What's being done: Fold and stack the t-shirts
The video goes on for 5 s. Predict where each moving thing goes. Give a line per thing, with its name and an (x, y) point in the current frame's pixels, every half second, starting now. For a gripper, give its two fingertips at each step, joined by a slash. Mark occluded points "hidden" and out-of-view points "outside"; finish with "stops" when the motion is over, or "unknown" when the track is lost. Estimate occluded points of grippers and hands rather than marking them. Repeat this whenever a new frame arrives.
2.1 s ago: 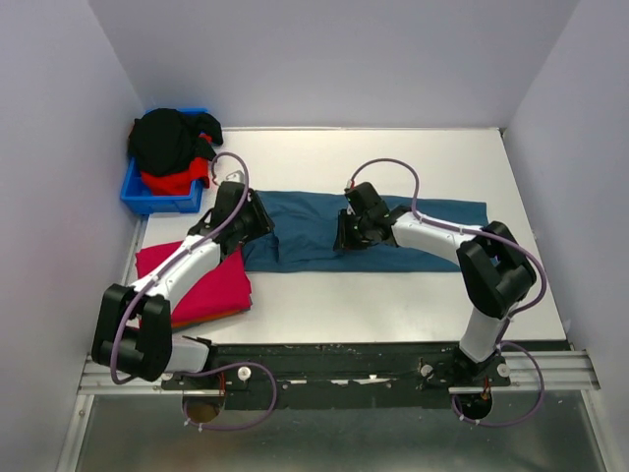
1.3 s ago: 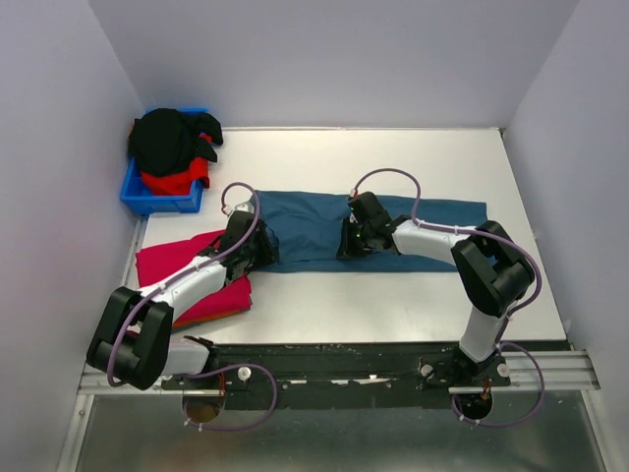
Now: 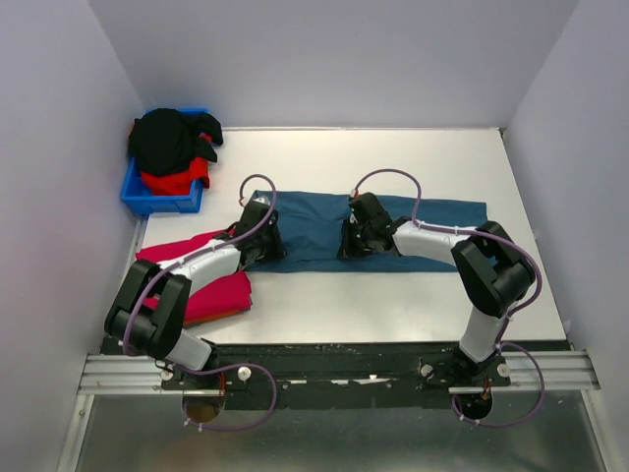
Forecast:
teal t-shirt: (362, 233) (362, 233) (362, 233) (362, 233) (362, 233) (362, 233) (362, 233) (363, 232) (373, 242) (368, 249) (363, 256)
robot's left gripper: (279, 255)/(287, 253) (284, 256)/(284, 256) (289, 260)/(289, 260) (291, 263)/(291, 263) (290, 270)/(290, 270) (276, 241)/(277, 240) (279, 237)/(279, 237) (291, 221)/(291, 221) (312, 190)/(312, 190) (333, 174)/(333, 174) (309, 184)/(318, 181)
robot's right gripper: (339, 256)/(339, 256) (337, 256)/(337, 256) (339, 252)/(339, 252) (340, 249)/(340, 249) (342, 249)/(345, 249) (353, 234)/(353, 234) (414, 251)/(414, 251) (421, 258)/(421, 258) (383, 270)/(383, 270) (337, 265)/(337, 265) (382, 230)/(387, 232)

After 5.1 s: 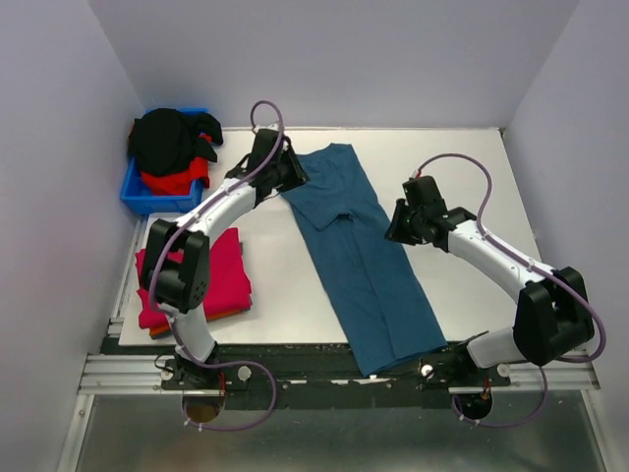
teal t-shirt: (362, 258) (362, 256) (358, 250) (351, 241) (351, 241) (351, 241) (351, 241) (351, 241) (351, 241) (350, 238) (350, 223)
robot's left gripper: (303, 182)/(308, 180) (295, 218)/(295, 218) (306, 195)/(306, 195) (304, 185)/(304, 185) (288, 234)/(298, 230) (290, 308)/(304, 306) (297, 329)/(310, 326) (303, 340)/(315, 338) (304, 343)/(315, 341) (314, 336)/(314, 336) (313, 288)/(313, 288)
robot's right gripper: (388, 236)/(392, 237) (410, 278)/(410, 278) (391, 281)/(391, 281) (379, 277)/(379, 277) (391, 303)/(396, 305) (402, 345)/(407, 346) (396, 341)/(405, 343) (394, 341)/(401, 343) (397, 344)/(397, 344) (395, 337)/(395, 337) (395, 289)/(395, 289)

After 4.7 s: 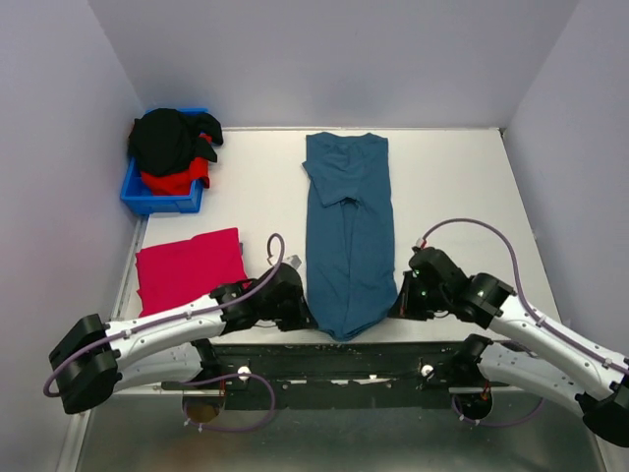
teal t-shirt: (350, 236) (350, 212) (350, 208) (349, 203) (350, 199) (350, 198) (350, 198) (350, 198) (350, 198) (350, 198) (349, 205)
robot's left gripper: (318, 325)/(318, 325) (310, 255)/(310, 255) (308, 219)/(308, 219) (309, 208)/(309, 208) (312, 202)/(312, 202) (298, 208)/(314, 199) (293, 249)/(306, 242) (297, 252)/(309, 246) (303, 256)/(314, 251) (312, 257)/(312, 257) (308, 255)/(308, 255)
robot's right gripper: (390, 314)/(390, 314) (393, 259)/(393, 259) (386, 223)/(386, 223) (388, 211)/(388, 211) (387, 199)/(387, 199) (392, 215)/(402, 221) (396, 252)/(402, 255) stops

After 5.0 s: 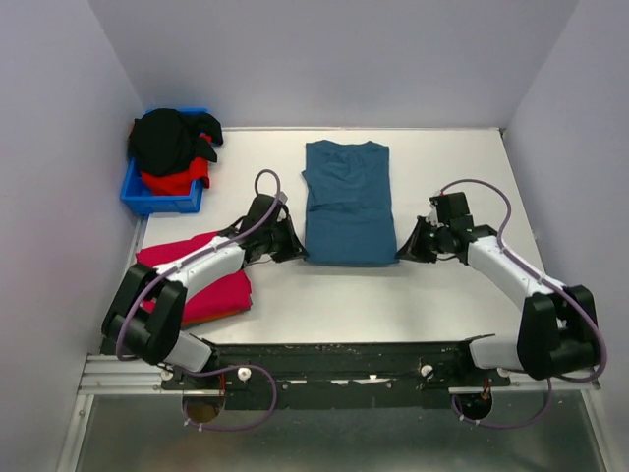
teal t-shirt: (349, 205) (348, 223) (345, 212) (346, 202) (347, 201) (347, 201) (347, 200) (347, 200) (347, 200) (346, 199) (341, 199)
robot's left gripper: (309, 254)/(309, 254) (299, 266)/(299, 266) (298, 208)/(298, 208) (305, 163)/(305, 163) (299, 172)/(315, 158) (298, 172)/(314, 161) (303, 173)/(317, 164) (305, 174)/(317, 166) (299, 178)/(315, 169) (314, 172)/(315, 172) (307, 171)/(307, 171)
robot's right gripper: (398, 255)/(398, 255) (407, 262)/(407, 262) (399, 215)/(399, 215) (397, 169)/(397, 169) (393, 172)/(404, 181) (392, 181)/(400, 186) (384, 178)/(392, 183) (383, 183)/(383, 183) (384, 183)/(384, 183) (383, 183)/(383, 183) (383, 177)/(383, 177)

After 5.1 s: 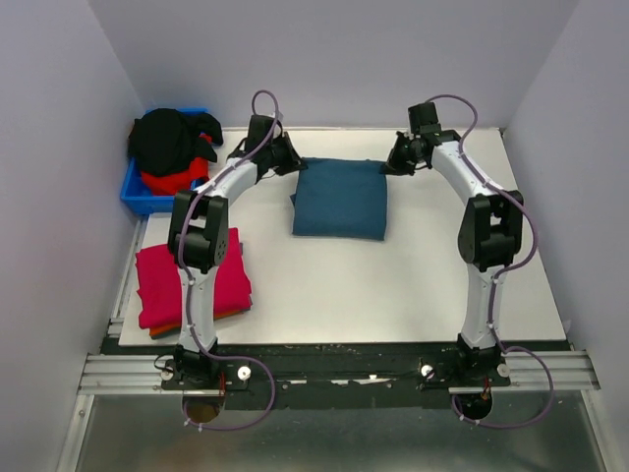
teal t-shirt: (340, 199) (329, 200) (278, 208) (225, 246) (207, 272) (201, 278) (197, 281) (196, 276) stops
robot's left gripper: (305, 166)/(305, 166) (289, 169)/(289, 169) (226, 168)/(226, 168) (158, 228)/(158, 228) (120, 265)/(120, 265) (111, 271)/(111, 271) (114, 270)/(114, 270) (118, 259)/(118, 259) (117, 270)/(141, 248) (115, 246)/(123, 236) (137, 249)/(137, 249)
robot's right gripper: (382, 173)/(382, 173) (375, 177)/(375, 177) (339, 175)/(339, 175) (276, 224)/(276, 224) (246, 247)/(246, 247) (236, 251)/(236, 251) (232, 252)/(232, 252) (227, 238)/(227, 238) (222, 242)/(239, 238) (225, 246)/(225, 246) (198, 281)/(198, 281)

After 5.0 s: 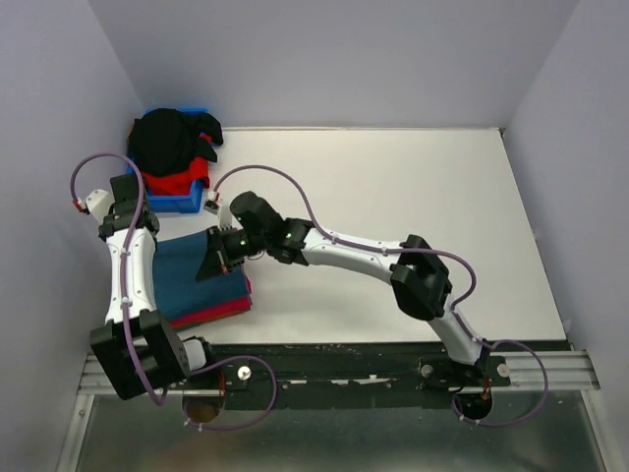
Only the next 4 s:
robot's left gripper: (137, 249)/(137, 249) (143, 266)/(143, 266) (129, 247)/(129, 247) (159, 302)/(159, 302) (168, 321)/(168, 321) (137, 283)/(137, 283) (205, 239)/(225, 218) (275, 231)/(301, 222) (284, 230)/(312, 233)
robot's right gripper: (198, 279)/(198, 279) (208, 303)/(208, 303) (199, 270)/(199, 270) (198, 241)/(198, 241) (205, 253)/(205, 253) (214, 243)/(214, 243) (319, 214)/(339, 216) (387, 235)/(414, 236) (403, 244)/(432, 249)

